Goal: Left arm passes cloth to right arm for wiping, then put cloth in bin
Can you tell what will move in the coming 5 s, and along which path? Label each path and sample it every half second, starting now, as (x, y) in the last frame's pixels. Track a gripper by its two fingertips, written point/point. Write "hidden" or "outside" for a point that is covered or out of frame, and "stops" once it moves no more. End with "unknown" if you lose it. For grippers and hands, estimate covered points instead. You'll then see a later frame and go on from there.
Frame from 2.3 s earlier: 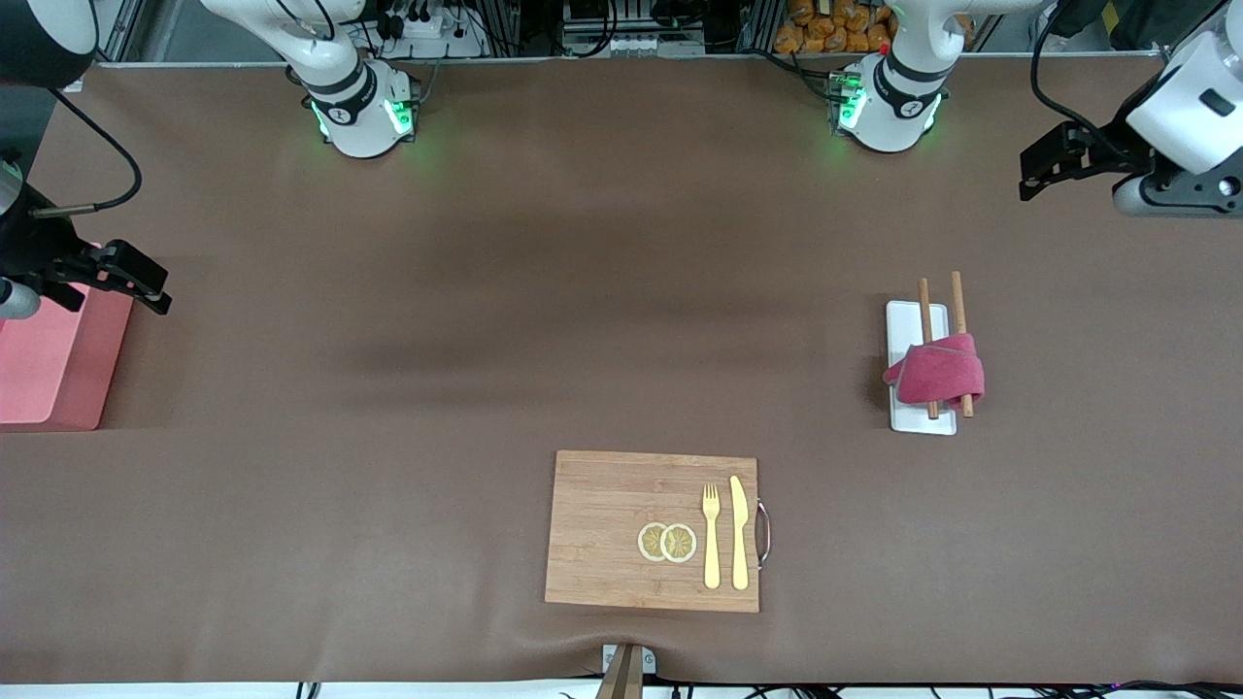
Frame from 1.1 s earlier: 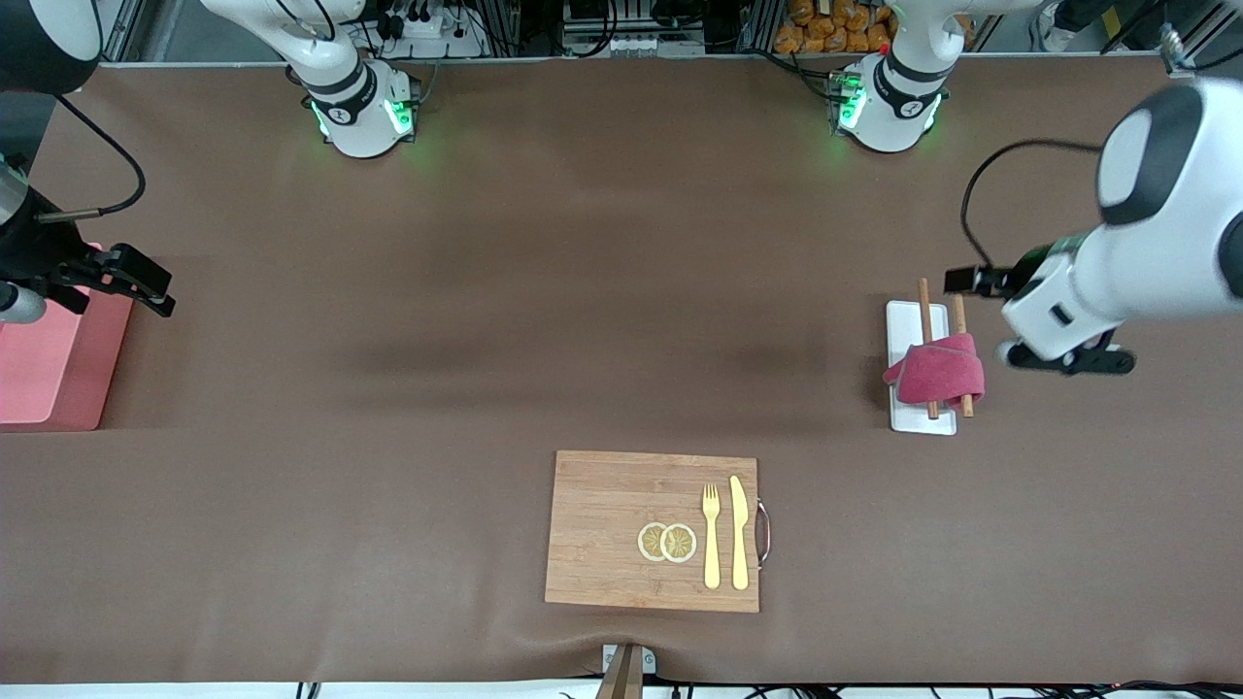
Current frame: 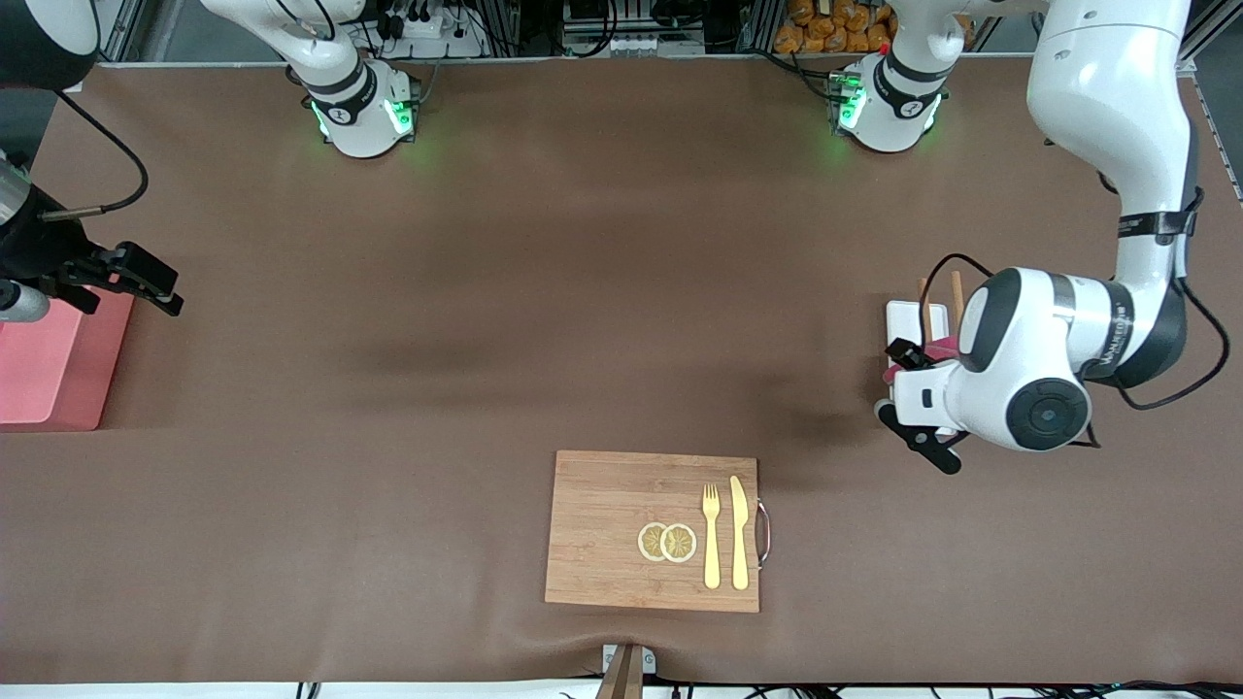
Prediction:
pink cloth: (938, 369) (938, 369) (938, 369) (938, 369) (938, 369) (938, 369) (934, 366) (932, 365) (932, 369) (902, 366) (789, 353)
robot's left gripper: (897, 357)/(943, 394) (898, 366)/(941, 405) (899, 368)/(942, 407) (899, 368)/(940, 406) (903, 368)/(945, 405) (904, 364)/(947, 397) (914, 367)/(938, 385) (928, 376)/(929, 377) (948, 376)/(950, 377) (914, 359)/(916, 360) (790, 336)/(792, 336)
robot's right gripper: (99, 307)/(175, 308) (105, 301)/(182, 302) (107, 301)/(183, 302) (109, 299)/(185, 300) (110, 297)/(186, 298) (111, 297)/(186, 298) (114, 298)/(189, 299) (114, 298)/(190, 299) (114, 298)/(190, 300) (126, 292)/(197, 297) (231, 246)/(274, 276)

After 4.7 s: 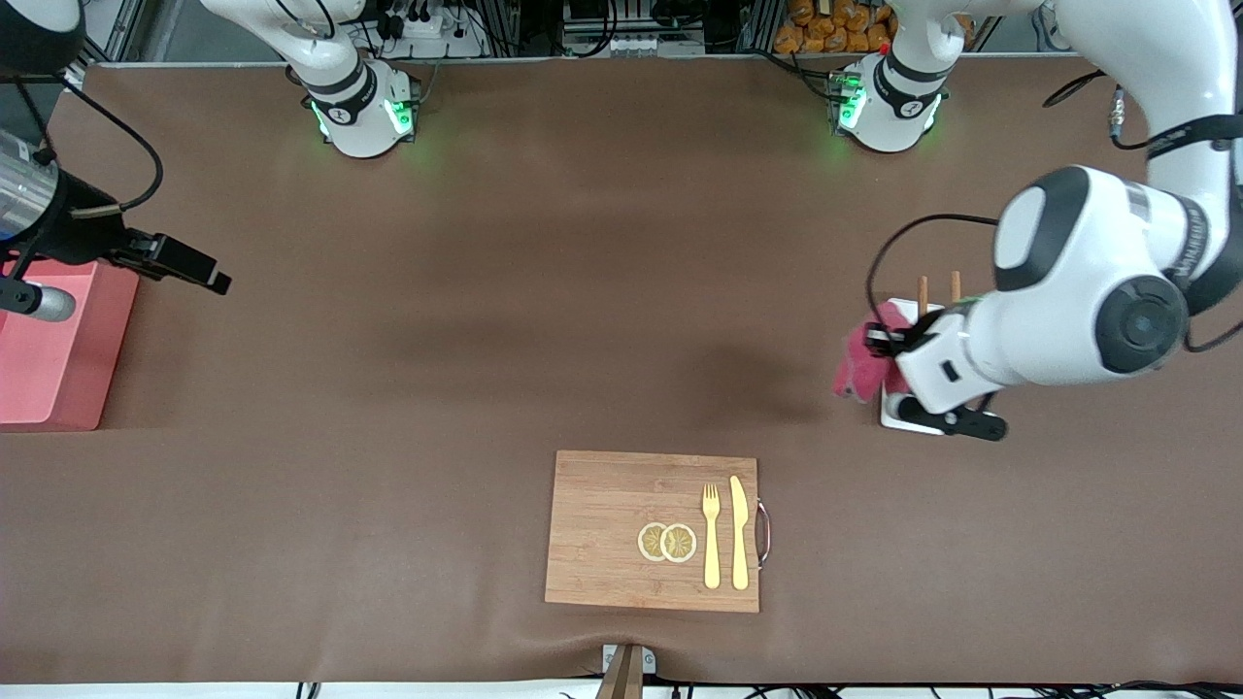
pink cloth: (870, 359) (719, 348) (592, 326) (537, 303) (537, 297) (537, 294) (523, 301) (536, 339) (476, 374) (337, 386) (175, 389)
robot's left gripper: (868, 349)/(870, 350) (718, 325)/(720, 325) (576, 299)/(578, 299) (509, 271)/(512, 271) (503, 271)/(506, 271) (503, 272)/(508, 273) (496, 276)/(541, 282) (637, 353)/(700, 341) (813, 376)/(875, 361) (932, 350)/(999, 344) (1010, 310)/(1085, 308)
robot's right gripper: (171, 271)/(229, 285) (303, 241)/(335, 285) (398, 264)/(420, 323) (468, 281)/(490, 340) (517, 266)/(539, 311) (531, 287)/(533, 290) (516, 298)/(517, 301) (533, 340)/(534, 342) (467, 386)/(469, 388) (300, 403)/(303, 404) (143, 400)/(145, 399)

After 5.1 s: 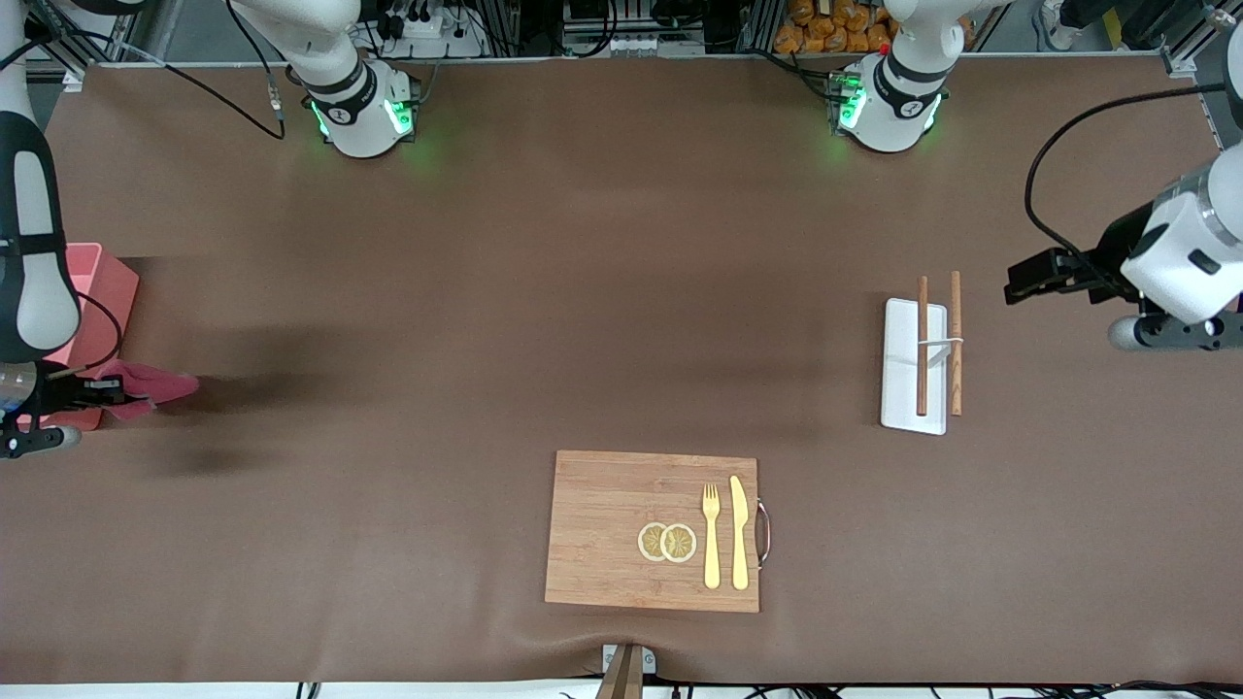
pink cloth: (140, 390) (260, 380) (380, 370) (387, 368) (233, 366) (35, 342) (26, 351) (23, 359) (35, 368) (37, 369) hidden
robot's left gripper: (1009, 299)/(1086, 298) (1043, 247)/(1128, 248) (1047, 196)/(1133, 206) (1041, 191)/(1128, 201) (1033, 197)/(1119, 204) (1028, 205)/(1114, 210) (1028, 206)/(1114, 211) (1034, 209)/(1119, 213) stops
robot's right gripper: (125, 400)/(127, 399) (239, 401)/(241, 401) (385, 390)/(387, 390) (409, 378)/(411, 379) (210, 383)/(213, 383) outside outside (6, 366)/(25, 359) outside outside/(37, 348) (131, 378)/(194, 371)

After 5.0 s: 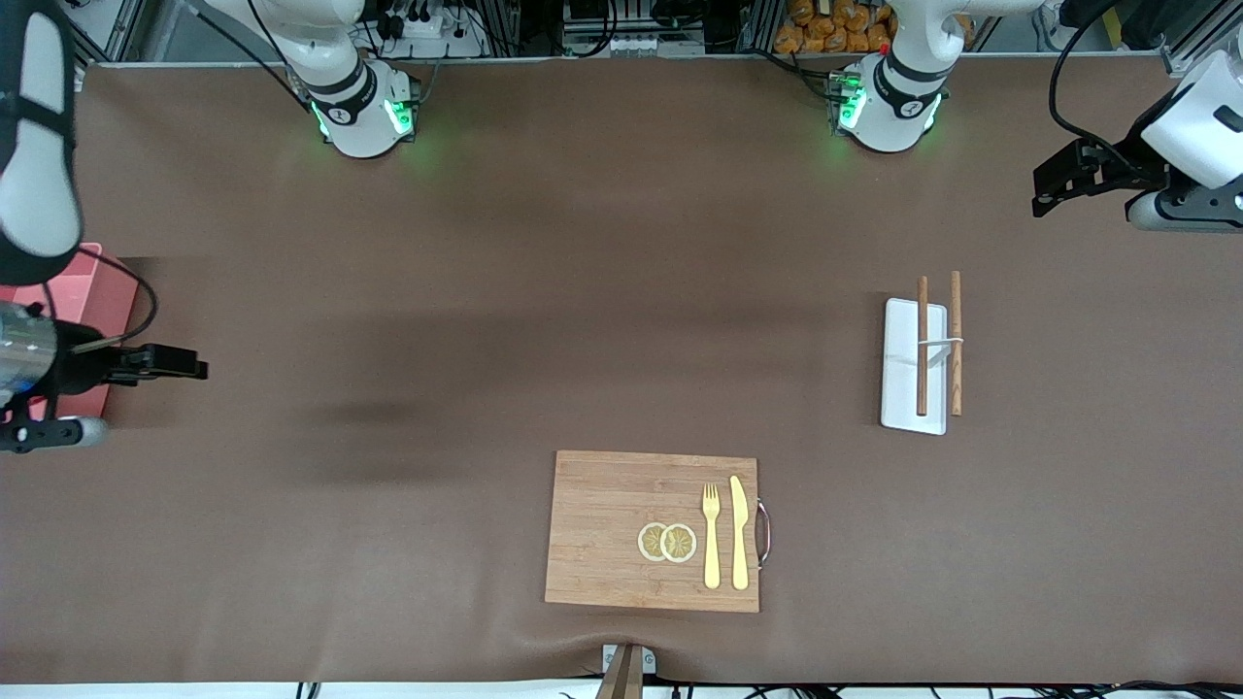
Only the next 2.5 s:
robot's right gripper: (136, 377)/(200, 371) (143, 317)/(213, 319) (157, 280)/(229, 286) (136, 289)/(210, 295) (125, 292)/(202, 299) (126, 296)/(203, 304)

